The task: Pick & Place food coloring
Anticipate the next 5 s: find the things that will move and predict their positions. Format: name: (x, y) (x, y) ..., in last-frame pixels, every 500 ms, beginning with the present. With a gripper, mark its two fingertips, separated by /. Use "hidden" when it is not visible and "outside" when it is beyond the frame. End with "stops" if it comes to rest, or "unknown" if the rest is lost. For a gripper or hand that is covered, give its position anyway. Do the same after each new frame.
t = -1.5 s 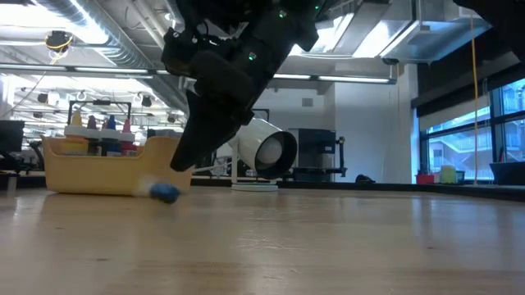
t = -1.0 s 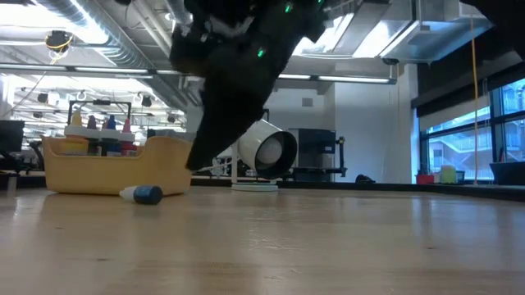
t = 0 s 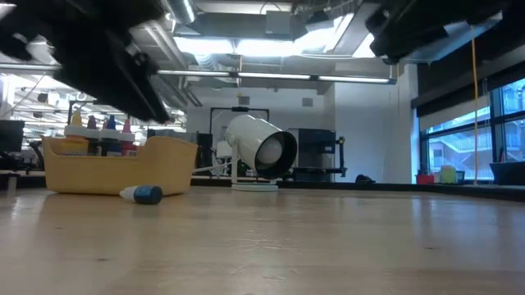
blue food coloring bottle with white cap: (143, 194) (150, 163) (158, 131) (165, 100) (166, 97) hidden hidden hidden hidden hidden hidden
robot's left gripper: (167, 119)/(152, 117) (153, 188)/(137, 196) (146, 201)/(139, 204) (157, 117)/(155, 118) (159, 121)/(161, 121) (154, 156)/(157, 157) (156, 158)/(160, 160) (156, 158)/(160, 160) (165, 134)/(168, 134) (212, 26)/(205, 15) outside
robot's right gripper: (399, 25)/(376, 43) (415, 64)/(392, 79) (426, 58)/(402, 76) (426, 58)/(401, 76) (426, 59)/(401, 76) (426, 59)/(401, 76) (426, 59)/(401, 76) (426, 59)/(401, 76) (426, 58)/(401, 76) (428, 19)/(391, 48) outside

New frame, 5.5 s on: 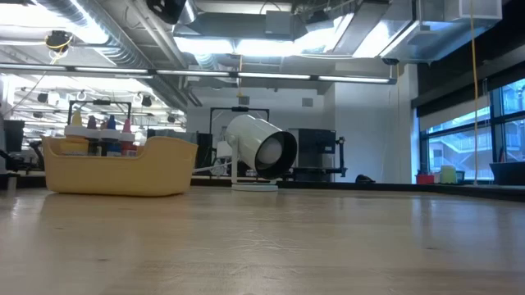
brown food coloring bottle with white cap: hidden hidden hidden hidden hidden hidden hidden hidden (482, 97) (260, 96) (213, 146)
robot's right gripper: outside outside outside outside outside outside outside outside (515, 88)/(496, 91) (252, 67)/(250, 71) (216, 132)/(215, 133)

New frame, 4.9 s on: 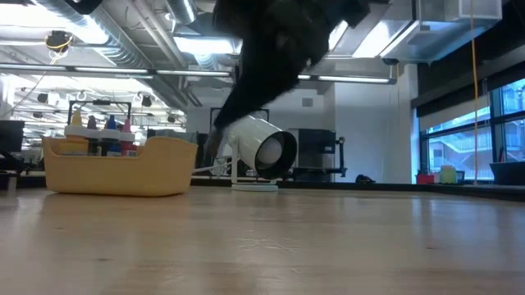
brown food coloring bottle with white cap: (212, 143) (215, 159) (217, 174) (219, 186) stops
robot's left gripper: outside outside outside outside outside (225, 75)/(222, 68) (251, 49)/(247, 37) (247, 62)/(239, 38) (250, 130)/(242, 122) (236, 169)/(227, 170) (231, 175)/(225, 177)
robot's right gripper: (218, 116)/(217, 117) (225, 176)/(224, 175) (227, 178)/(225, 177) (288, 187)/(280, 185) (389, 165)/(374, 163) (372, 98)/(361, 100) (385, 130)/(372, 127) (382, 121)/(370, 120) stops

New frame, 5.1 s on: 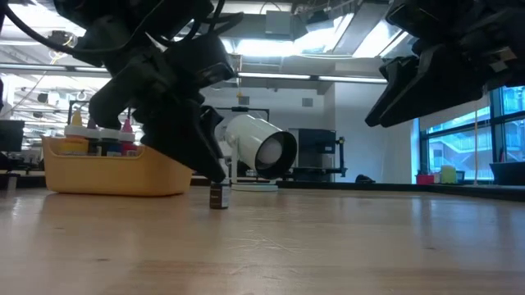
brown food coloring bottle with white cap: (219, 186) (189, 169) (159, 151) hidden hidden hidden hidden hidden hidden hidden hidden
robot's left gripper: (228, 178)/(223, 179) (235, 146)/(234, 145) (169, 113)/(171, 113) (147, 148)/(150, 150) (147, 150)/(151, 151) (164, 138)/(164, 139) (168, 53)/(165, 45) (125, 25)/(117, 14) (105, 17)/(94, 6) stops
robot's right gripper: (380, 119)/(368, 118) (380, 119)/(368, 118) (381, 119)/(368, 119) (381, 119)/(368, 119) (381, 119)/(368, 119) (381, 119)/(368, 118) (401, 88)/(385, 93) (424, 59)/(407, 71) (436, 57)/(418, 70) (435, 53)/(418, 67) (440, 38)/(422, 52)

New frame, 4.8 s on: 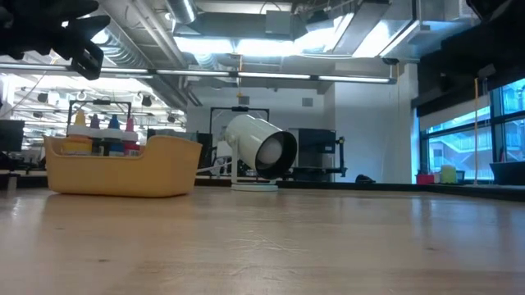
robot's left gripper: (106, 17)/(95, 5) (103, 14)/(91, 2) (103, 13)/(91, 1) (102, 10)/outside (103, 13)/(91, 2) (103, 13)/(91, 2) (103, 13)/(91, 2) (103, 14)/(92, 4) (118, 49)/(111, 43) (122, 50)/(116, 48) (122, 50)/(116, 48)
robot's right gripper: (441, 41)/(421, 56) (455, 38)/(433, 53) (466, 35)/(442, 50) (472, 28)/(449, 43) stops

